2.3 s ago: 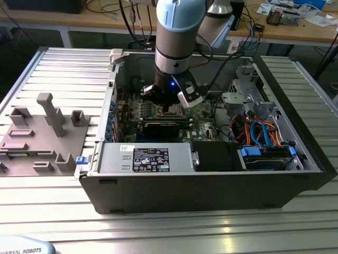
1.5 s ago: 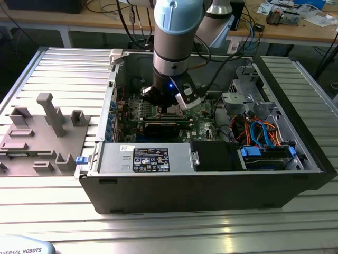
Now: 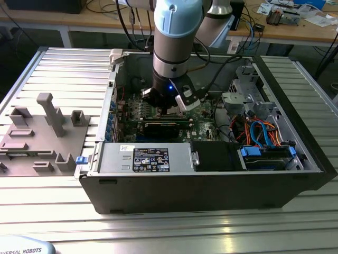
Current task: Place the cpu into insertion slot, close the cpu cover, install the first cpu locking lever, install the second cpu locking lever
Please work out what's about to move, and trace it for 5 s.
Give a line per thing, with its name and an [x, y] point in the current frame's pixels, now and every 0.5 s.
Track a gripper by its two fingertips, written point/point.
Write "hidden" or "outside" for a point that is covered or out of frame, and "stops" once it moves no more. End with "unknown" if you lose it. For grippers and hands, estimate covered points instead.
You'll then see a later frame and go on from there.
gripper: [164, 113]/[164, 113] [164, 113]/[164, 113] [164, 114]/[164, 114] [163, 115]/[163, 115] [161, 116]/[161, 116] [159, 117]/[158, 117] [157, 117]/[156, 117] stops

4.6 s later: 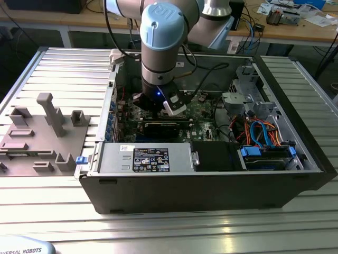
metal cpu locking lever: [157, 113] [158, 113] [158, 112] [158, 112] [160, 112] [162, 112] [164, 113] [166, 114] [167, 115] stops
gripper: [155, 116]/[155, 116] [155, 116]/[155, 116] [156, 116]/[156, 116] [158, 116]/[158, 116] [162, 115]/[161, 115] [165, 115]/[165, 115] [168, 115]/[168, 115] [172, 115]/[171, 115] [175, 114]/[175, 114] [179, 114]/[179, 114] [180, 112]/[180, 112]

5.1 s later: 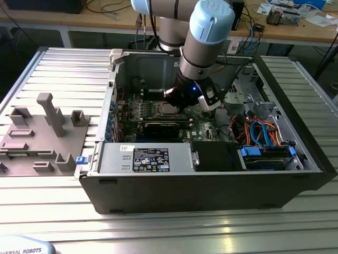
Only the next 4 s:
gripper: [180, 112]/[180, 112] [180, 109]/[180, 109] [180, 107]/[180, 107] [180, 106]/[179, 106] [180, 103]/[180, 103] [180, 99]/[180, 99] [181, 96]/[181, 96] [181, 93]/[181, 93] [182, 90]/[181, 90]

